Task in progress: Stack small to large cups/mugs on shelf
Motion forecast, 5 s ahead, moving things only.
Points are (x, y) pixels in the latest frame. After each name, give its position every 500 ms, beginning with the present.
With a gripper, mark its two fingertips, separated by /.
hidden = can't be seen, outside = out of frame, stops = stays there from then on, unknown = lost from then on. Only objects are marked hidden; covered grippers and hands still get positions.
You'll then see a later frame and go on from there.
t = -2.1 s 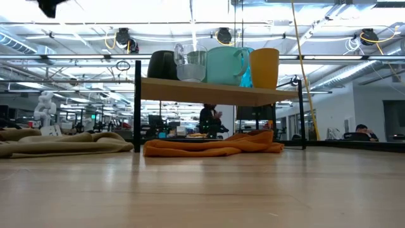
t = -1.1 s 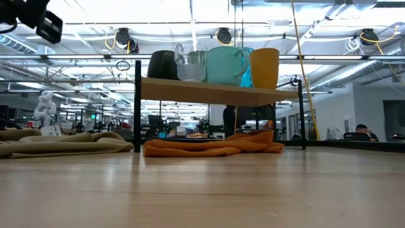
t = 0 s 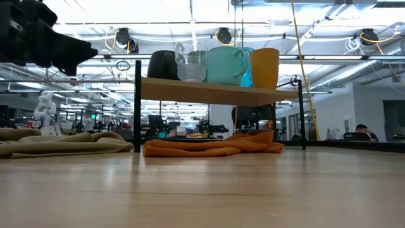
robot's left gripper: (97, 52)/(89, 46) (101, 61)/(95, 54) (102, 65)/(96, 58) (104, 67)/(99, 60) stops
robot's right gripper: outside outside outside outside outside outside outside (363, 34)/(333, 50) (316, 53)/(303, 63) (313, 54)/(301, 66) (331, 42)/(314, 56)

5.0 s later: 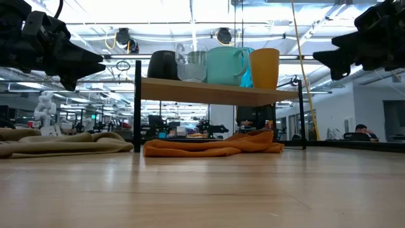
robot's left gripper: (105, 67)/(102, 60) (105, 67)/(102, 60) (101, 64)/(95, 56) (102, 59)/(95, 52) (102, 60)/(95, 53) (98, 55)/(97, 54) stops
robot's right gripper: (331, 42)/(314, 56) (332, 53)/(316, 67) (332, 51)/(316, 66) (324, 54)/(311, 65) (323, 51)/(311, 63) (315, 58)/(314, 59) stops

